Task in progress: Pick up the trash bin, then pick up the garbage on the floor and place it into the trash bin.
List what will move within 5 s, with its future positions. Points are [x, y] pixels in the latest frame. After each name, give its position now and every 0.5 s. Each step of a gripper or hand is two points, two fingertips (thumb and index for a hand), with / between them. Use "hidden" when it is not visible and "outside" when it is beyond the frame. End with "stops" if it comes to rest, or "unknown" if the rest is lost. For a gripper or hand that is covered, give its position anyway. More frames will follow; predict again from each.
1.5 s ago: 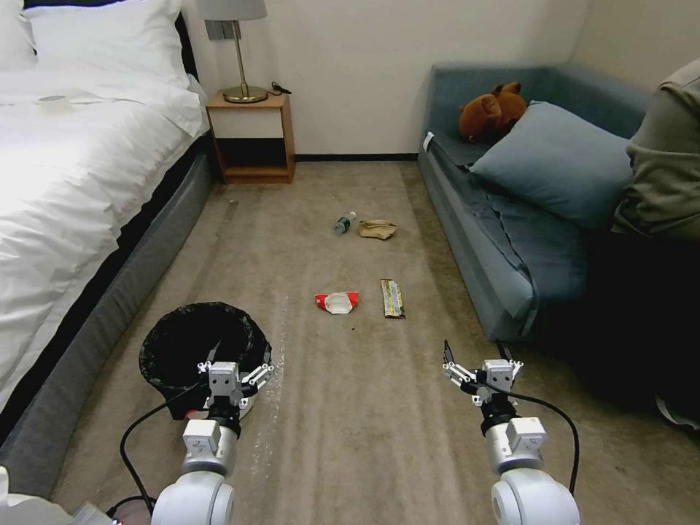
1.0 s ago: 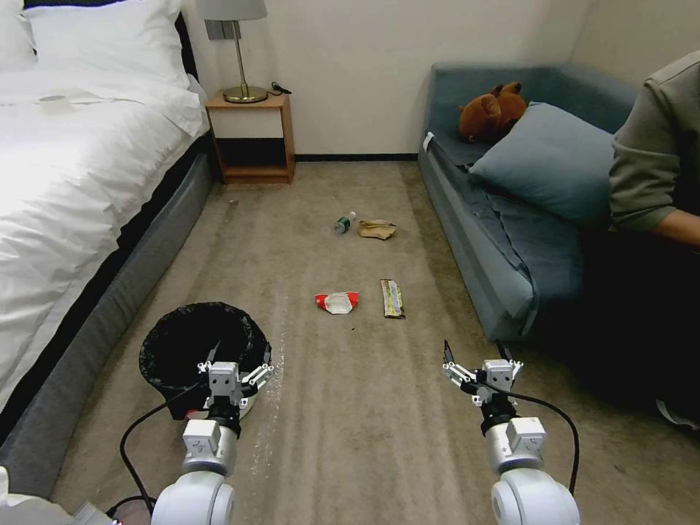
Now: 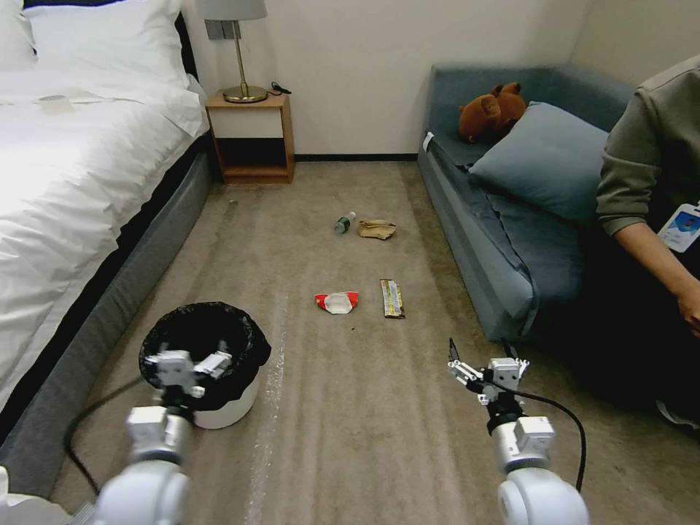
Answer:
white trash bin with black liner: [206, 364] [206, 364] [206, 364] [206, 364] [206, 364] [206, 364] [206, 364] [206, 364] [201, 363] [197, 364] [194, 355]
human hand: [699, 322]/[695, 334] [699, 327]/[694, 339] [699, 333]/[693, 345] [699, 338]/[692, 349] outside outside outside outside outside outside outside
robot's left gripper: [175, 340]/[226, 338] [88, 312]/[150, 305] [89, 326]/[149, 317] [99, 356]/[150, 334] [102, 386]/[147, 357] [109, 388]/[151, 359] [114, 381]/[153, 352] [127, 381]/[159, 356] [137, 376]/[150, 366] [143, 375]/[145, 374] [135, 372]/[137, 370]
robot's right gripper: [503, 340]/[452, 341] [592, 299]/[528, 296] [574, 311]/[513, 312] [566, 317]/[506, 321] [574, 319]/[513, 322] [571, 316]/[510, 321] [566, 311]/[504, 318] [559, 305]/[498, 315] stops

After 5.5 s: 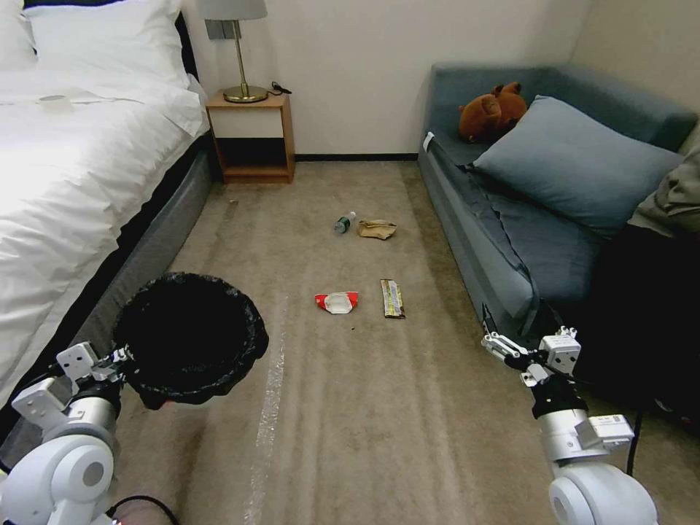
white trash bin with black liner: [191, 339] [195, 328] [198, 332] [202, 333] [201, 334] [196, 332] [190, 331] [184, 330] stops
long yellow snack wrapper: [393, 299] [393, 299] [393, 299] [393, 299] [393, 307] [395, 321] [397, 335] [400, 349] [402, 369] [406, 392] [410, 418]
red and white paper wrapper: [337, 303] [337, 303] [337, 303] [337, 303] [336, 312] [336, 326] [336, 340] [336, 355] [335, 375] [334, 399] [334, 427]
robot's left gripper: [123, 343]/[126, 342] [125, 336]/[127, 335] [129, 339]/[131, 338] [130, 340]/[132, 339] [132, 340]/[134, 339] [129, 341]/[131, 340] [122, 342]/[125, 340] [115, 339]/[118, 337] stops

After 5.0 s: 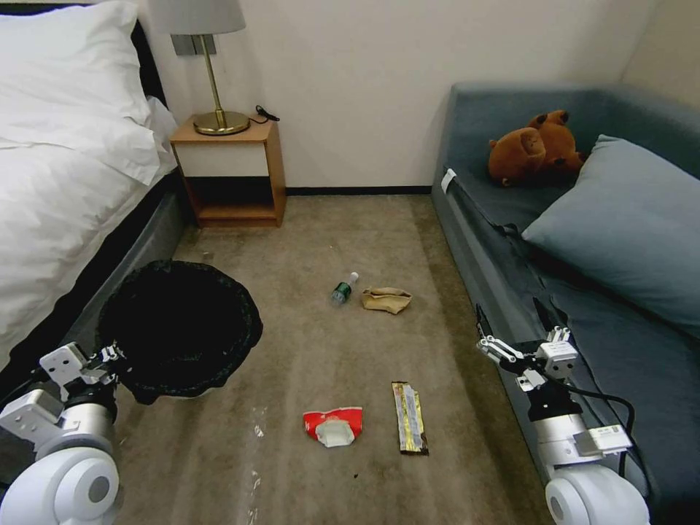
white trash bin with black liner: [179, 329] [184, 329] [190, 332] [196, 334] [198, 345] [205, 348] [210, 351] [212, 352] [211, 351] [208, 346] [207, 346]
long yellow snack wrapper: [410, 418] [413, 446] stops
red and white paper wrapper: [334, 427] [332, 455] stops
robot's left gripper: [110, 339]/[113, 338] [114, 339]/[117, 337] [116, 337]/[119, 335] [128, 341]/[130, 339] [136, 350]/[138, 349] [142, 351]/[145, 350] stops
robot's right gripper: [534, 301]/[478, 309] [542, 296]/[483, 304] [541, 297]/[482, 307] [524, 291]/[466, 304] [499, 293]/[447, 305] [455, 339]/[415, 351] [440, 388]/[402, 400] [427, 416]/[391, 429] [426, 432]/[392, 445] [417, 437]/[383, 449] [432, 434]/[399, 446]

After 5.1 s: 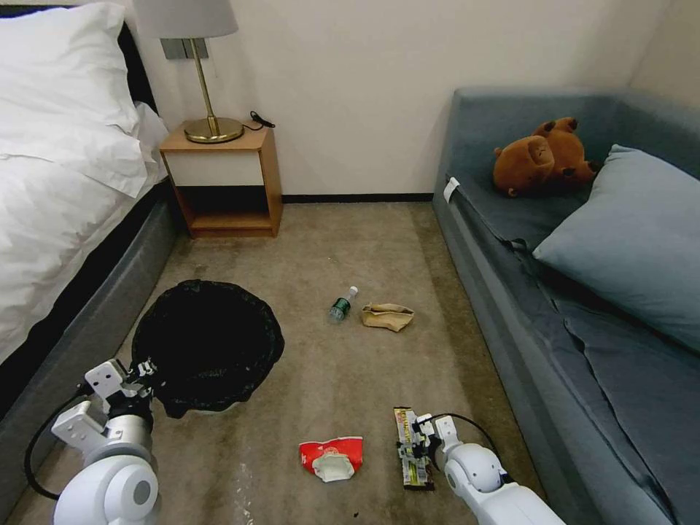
white trash bin with black liner: [207, 347] [206, 348] [205, 346] [205, 346] [205, 346] [206, 348] [206, 349] [209, 350] [215, 353] [224, 352] [223, 350]
long yellow snack wrapper: [413, 448] [411, 447] [418, 449] [422, 449] [426, 449] [427, 439] [415, 409] [388, 362] [340, 305] [270, 274] [209, 289]
robot's left gripper: [145, 355]/[147, 354] [142, 357]/[144, 355] [141, 354]/[143, 353] [142, 355]/[144, 353] [142, 355]/[144, 354] [143, 355]/[145, 354] [144, 358]/[146, 357] [145, 358]/[147, 356] [151, 358]/[153, 357] [167, 359]/[169, 358] [164, 357]/[166, 355]
robot's right gripper: [432, 435]/[399, 447] [426, 437]/[398, 447] [433, 442]/[405, 453] [429, 440]/[413, 446] [422, 439]/[422, 439] [419, 428]/[418, 428] [410, 390]/[410, 390] [401, 372]/[401, 372] [357, 313]/[357, 313] [272, 255]/[271, 255] [197, 278]/[197, 279]

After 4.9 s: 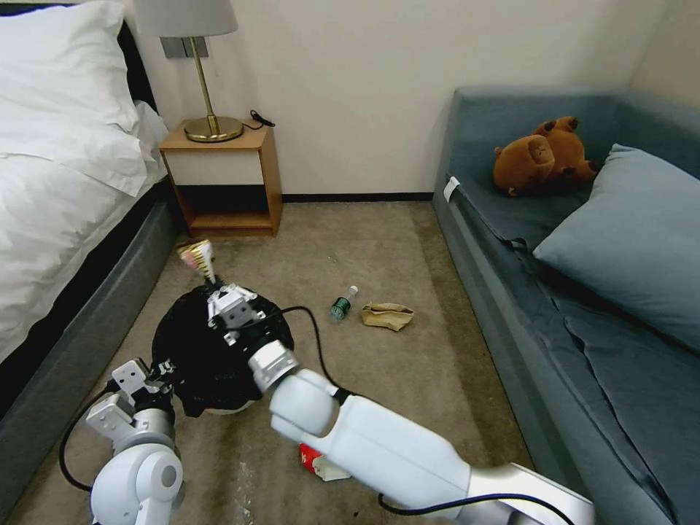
long yellow snack wrapper: [211, 284] [200, 307] [202, 310] hidden [233, 377] [231, 375] [230, 374] [231, 376] [233, 378] [234, 380] [231, 384]
robot's right gripper: [212, 268]/[212, 268] [191, 296]/[191, 296] [203, 295]/[184, 307] [221, 289]/[176, 318] [235, 263]/[189, 292] [299, 222]/[252, 244] [337, 257]/[296, 282] [354, 299]/[317, 319] [370, 357]/[344, 388] [366, 398]/[345, 435] [340, 410]/[321, 450]

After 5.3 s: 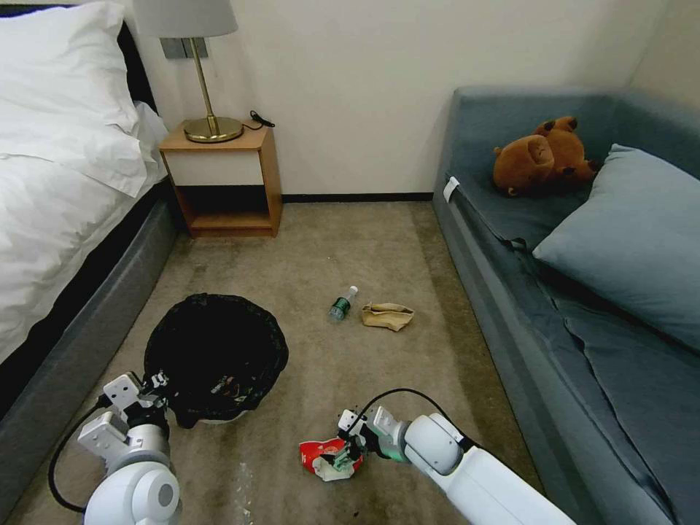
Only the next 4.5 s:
white trash bin with black liner: [215, 359] [214, 359] [213, 359] [213, 359] [215, 357] [215, 356] [212, 354] [214, 347] [220, 350] [230, 356]
red and white paper wrapper: [332, 457] [332, 457] [332, 457] [332, 456] [330, 452] [330, 434] [331, 380] [350, 331] [367, 276] [340, 231]
robot's left gripper: [155, 368]/[158, 367] [154, 368]/[156, 367] [155, 369]/[156, 368] [152, 369]/[154, 368] [154, 367]/[156, 366] [155, 367]/[157, 366] [153, 365]/[155, 364] [154, 356]/[156, 355] [161, 360]/[163, 358] [173, 366]/[174, 365]
robot's right gripper: [340, 417]/[322, 457] [338, 430]/[320, 470] [342, 432]/[325, 472] [346, 437]/[333, 470] [341, 449]/[336, 461] [334, 440]/[334, 440] [335, 390]/[335, 390] [352, 347]/[352, 347] [379, 290]/[379, 290] [354, 249]/[354, 249]

